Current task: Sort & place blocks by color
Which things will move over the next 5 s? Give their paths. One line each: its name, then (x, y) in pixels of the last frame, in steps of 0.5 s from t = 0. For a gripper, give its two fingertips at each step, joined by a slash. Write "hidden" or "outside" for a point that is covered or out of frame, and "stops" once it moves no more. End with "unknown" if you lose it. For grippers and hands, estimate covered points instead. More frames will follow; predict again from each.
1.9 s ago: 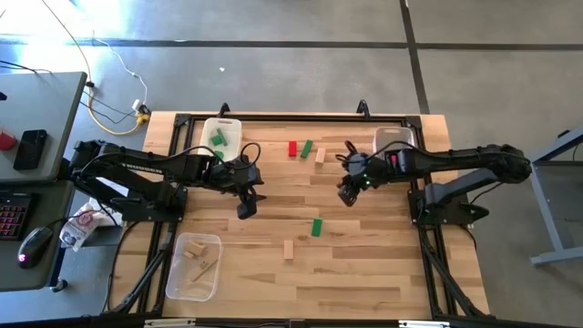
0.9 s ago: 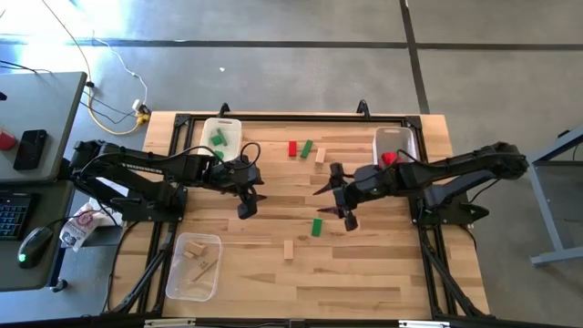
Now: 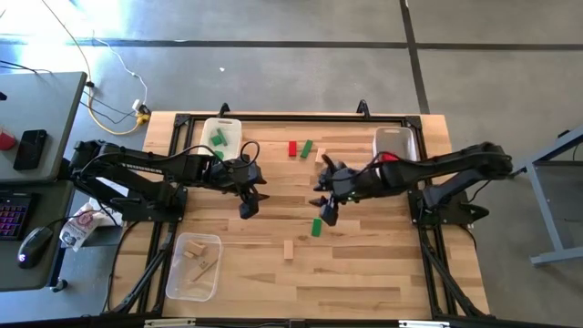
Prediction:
green block: (316, 227) (316, 227) (316, 227) (316, 227) hidden hidden hidden hidden hidden hidden (297, 170)
robot's left gripper: (267, 184)/(269, 196) (266, 182)/(269, 194) (266, 179)/(269, 192) (266, 179)/(269, 192) (266, 179)/(269, 192) (267, 180)/(269, 193) (268, 184)/(270, 196) (268, 184)/(270, 196) (268, 184)/(270, 196) (270, 191)/(270, 204) (282, 175)/(282, 188)
robot's right gripper: (310, 202)/(313, 191) (317, 215)/(325, 209) (317, 222)/(326, 216) (316, 217)/(325, 213) (313, 219)/(323, 215) (314, 221)/(324, 218) (312, 221)/(322, 219) (315, 223)/(321, 221) (311, 223)/(316, 220) (302, 206)/(306, 201) (292, 179)/(295, 173)

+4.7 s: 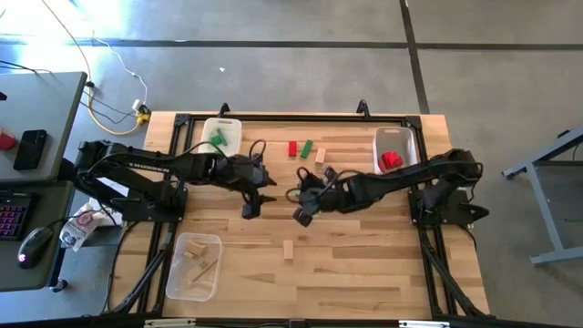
green block: hidden (297, 170) (293, 174) (290, 174) (289, 172) (287, 171) (283, 160) (272, 142) (251, 128) hidden hidden
robot's left gripper: (277, 186)/(276, 199) (284, 176)/(284, 189) (294, 171)/(291, 184) (295, 175)/(291, 188) (296, 171)/(291, 184) (295, 174)/(293, 180) (292, 169)/(291, 176) (274, 143)/(276, 149) (243, 128)/(247, 132) (221, 134)/(226, 138) (220, 143)/(225, 147)
robot's right gripper: (298, 196)/(301, 190) (293, 171)/(295, 164) (289, 180)/(289, 172) (290, 178)/(290, 170) (286, 173)/(287, 165) (286, 174)/(287, 165) (287, 170)/(291, 153) (290, 169)/(294, 152) (291, 169)/(295, 153) (300, 157)/(307, 144) (310, 140)/(320, 131)

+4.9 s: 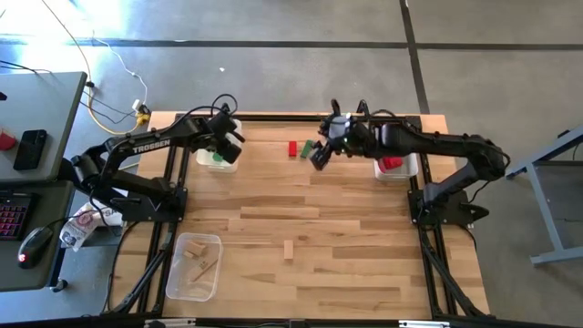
plain wooden block: hidden (320, 157) (320, 157) (320, 157) hidden hidden hidden hidden hidden hidden (286, 189)
robot's left gripper: (219, 142)/(224, 145) (220, 144)/(228, 149) (220, 142)/(230, 148) (225, 139)/(234, 146) (236, 136)/(244, 146) (237, 138)/(245, 147) (237, 138)/(245, 148) (238, 138)/(245, 148) (240, 142)/(248, 151) (251, 152)/(256, 162) (256, 160)/(259, 171)
robot's right gripper: (308, 144)/(317, 134) (311, 137)/(321, 130) (316, 140)/(327, 135) (316, 151)/(328, 148) (315, 155)/(326, 153) (315, 161)/(326, 159) (317, 162)/(322, 160) (313, 169)/(317, 166) (309, 175)/(313, 171) (302, 181)/(305, 175) (292, 192)/(294, 186)

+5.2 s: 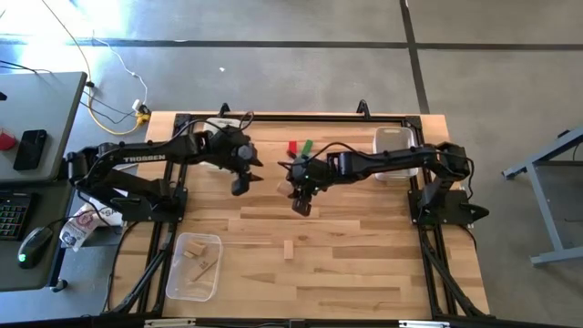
plain wooden block: (286, 189) (281, 190) (277, 192) (274, 191) (272, 191) (267, 190) hidden hidden hidden hidden hidden
robot's left gripper: (263, 166)/(262, 179) (272, 179)/(268, 192) (273, 185)/(269, 198) (275, 184)/(272, 195) (274, 187)/(272, 193) (266, 186)/(266, 192) (246, 204)/(245, 211) (219, 231)/(218, 237) (203, 243)/(203, 250) (194, 246)/(196, 254) (192, 247)/(193, 259)
robot's right gripper: (290, 197)/(291, 191) (287, 202)/(288, 195) (282, 200)/(283, 194) (279, 199)/(280, 193) (279, 198)/(280, 191) (279, 194)/(281, 181) (282, 173)/(287, 161) (289, 146)/(296, 137) (298, 136)/(307, 129) (299, 134)/(308, 128) (300, 129)/(310, 126)

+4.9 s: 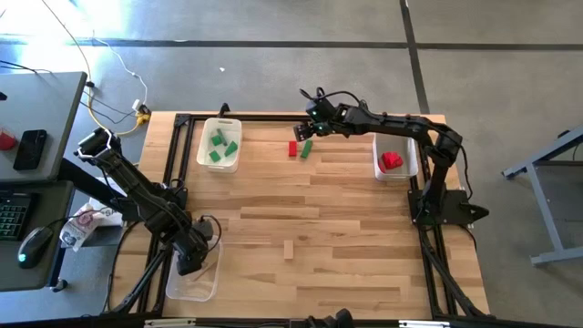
green block: (306, 149) (306, 149) (306, 149) (306, 149) (307, 149) (308, 149) (310, 150) (309, 156) (301, 167) (294, 178) (290, 188)
robot's left gripper: (191, 247)/(193, 258) (192, 247)/(193, 259) (217, 235)/(216, 249) (230, 209)/(232, 223) (231, 205)/(234, 219) (230, 205)/(233, 218) (230, 205)/(233, 218) (230, 205)/(233, 219) (233, 195)/(237, 208) (236, 188)/(240, 201) (252, 197)/(253, 211)
robot's right gripper: (301, 129)/(311, 126) (293, 129)/(303, 126) (295, 132)/(305, 128) (301, 142)/(312, 140) (301, 148)/(312, 148) (303, 150)/(313, 151) (309, 155)/(314, 154) (307, 158)/(311, 157) (301, 165)/(304, 163) (295, 182)/(298, 179) (290, 197)/(292, 193)

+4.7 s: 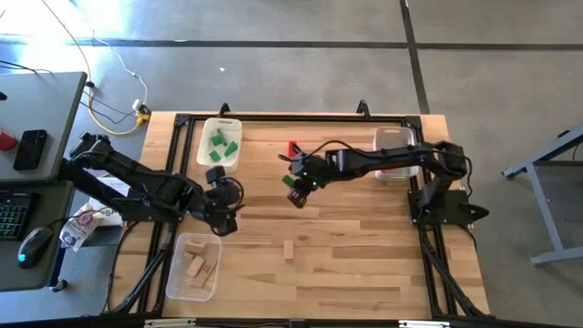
green block: (291, 182) (289, 193) (287, 203) (285, 211) (280, 209) (278, 206) (278, 204) (273, 196) (256, 177) (242, 160) hidden
robot's left gripper: (241, 192)/(244, 205) (259, 202)/(259, 215) (265, 193)/(266, 209) (273, 198)/(272, 216) (275, 196)/(274, 213) (275, 199)/(274, 208) (276, 200)/(275, 206) (272, 199)/(271, 205) (254, 175)/(256, 180) (235, 148)/(238, 153) (222, 138)/(226, 141)
robot's right gripper: (293, 187)/(295, 184) (291, 205)/(292, 201) (291, 217)/(291, 212) (288, 217)/(288, 212) (282, 214)/(282, 209) (280, 212)/(280, 207) (280, 208)/(280, 203) (281, 206)/(282, 191) (283, 203)/(284, 188) stops

